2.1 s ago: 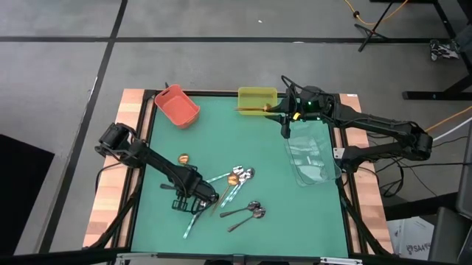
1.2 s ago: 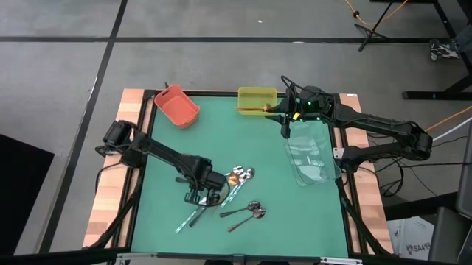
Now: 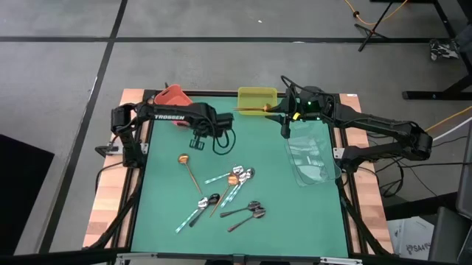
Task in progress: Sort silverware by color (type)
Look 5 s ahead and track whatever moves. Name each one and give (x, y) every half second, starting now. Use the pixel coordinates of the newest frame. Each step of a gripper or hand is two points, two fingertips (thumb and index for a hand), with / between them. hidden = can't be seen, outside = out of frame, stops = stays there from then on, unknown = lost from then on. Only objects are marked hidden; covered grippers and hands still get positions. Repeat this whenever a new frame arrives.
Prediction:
dark metal spoon: (198, 127) (190, 114) (178, 101) (175, 98) (173, 96) (173, 100) (174, 103) (175, 106) (177, 109) stops
human hand: outside outside outside outside (139, 262)/(137, 253) (140, 261)/(138, 251) (142, 261)/(139, 248) (144, 260)/(141, 247) (146, 259)/(143, 247) (149, 262)/(145, 253) outside
robot's left gripper: (202, 129)/(202, 129) (193, 115)/(193, 115) (182, 102)/(182, 102) (178, 98)/(178, 98) (177, 96)/(177, 96) (177, 99)/(177, 100) (177, 103)/(177, 103) (177, 105)/(177, 106) (180, 103)/(180, 105) (184, 104)/(184, 106) (195, 110)/(195, 112)

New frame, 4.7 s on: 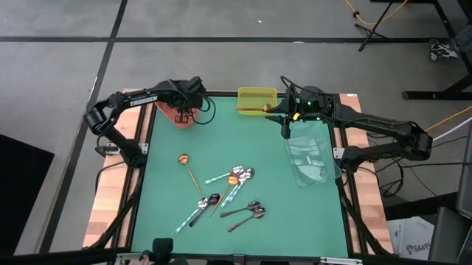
robot's left gripper: (186, 103)/(186, 105) (201, 119)/(202, 121) (210, 140)/(210, 142) (215, 158)/(214, 161) (214, 164)/(213, 166) stops
robot's right gripper: (266, 117)/(266, 112) (265, 120)/(266, 115) (263, 131)/(262, 126) (261, 159)/(260, 154) (266, 186)/(264, 181) (255, 207)/(253, 202) (249, 211)/(247, 206) (242, 212)/(240, 207) stops

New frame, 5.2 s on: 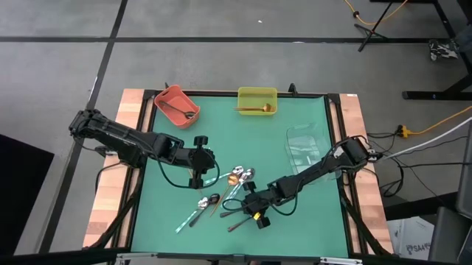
dark metal spoon: (241, 209) (240, 211) (240, 211) (240, 211) (240, 210) (235, 203) (231, 196) (224, 166) (218, 146) (219, 140) (219, 137)
robot's left gripper: (215, 164)/(215, 166) (215, 164)/(215, 166) (215, 164)/(215, 166) (208, 164)/(208, 167) (186, 156)/(186, 159) (186, 167)/(186, 170) (192, 172)/(192, 174) (193, 172)/(193, 174) (196, 154)/(197, 156) (203, 143)/(204, 145) (212, 142)/(213, 144)
robot's right gripper: (244, 212)/(243, 208) (244, 210)/(244, 210) (244, 210)/(244, 210) (243, 210)/(243, 210) (243, 209)/(243, 209) (242, 207)/(242, 207) (237, 194)/(237, 194) (228, 165)/(228, 165) (222, 146)/(222, 146) (221, 142)/(221, 142) (222, 138)/(222, 138)

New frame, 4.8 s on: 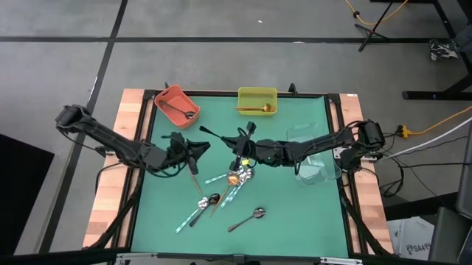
dark metal spoon: (219, 137) (219, 137) (219, 138) (219, 138) (218, 139) (218, 139) (218, 139) (210, 130) (191, 110) (175, 99) (171, 99)
robot's left gripper: (209, 143)/(210, 144) (214, 142)/(215, 143) (216, 137)/(216, 138) (216, 135)/(217, 137) (216, 136)/(216, 136) (216, 136)/(216, 136) (216, 136)/(216, 136) (210, 130)/(210, 130) (188, 103)/(188, 103) (176, 95)/(176, 95) (177, 93)/(177, 93)
robot's right gripper: (222, 138)/(222, 138) (222, 138)/(222, 138) (222, 138)/(222, 138) (222, 140)/(222, 140) (222, 141)/(222, 141) (222, 141)/(222, 141) (221, 143)/(223, 139) (225, 141)/(227, 136) (242, 139)/(243, 133) stops

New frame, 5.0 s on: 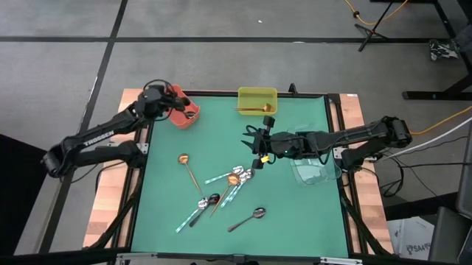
dark metal spoon: (171, 99) (175, 104) (178, 107) (178, 107) (177, 107) (177, 107) (177, 107) (181, 108) stops
robot's left gripper: (177, 93)/(177, 93) (180, 98)/(180, 98) (182, 101)/(182, 101) (178, 100)/(179, 100) (178, 100)/(179, 100) (176, 100)/(178, 100) (174, 100)/(178, 100) (172, 105)/(176, 105) (171, 106)/(175, 106) (173, 105)/(177, 105) (186, 106)/(189, 107)

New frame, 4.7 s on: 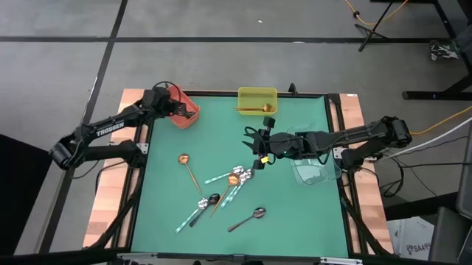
robot's left gripper: (175, 104)/(179, 104) (195, 109)/(198, 111) (206, 129)/(208, 132) (208, 148)/(209, 151) (207, 159)/(208, 163) (208, 170)/(208, 174) (214, 172)/(215, 177) (215, 178)/(215, 182) (213, 179)/(214, 182) (214, 178)/(214, 180) (217, 175)/(217, 176)

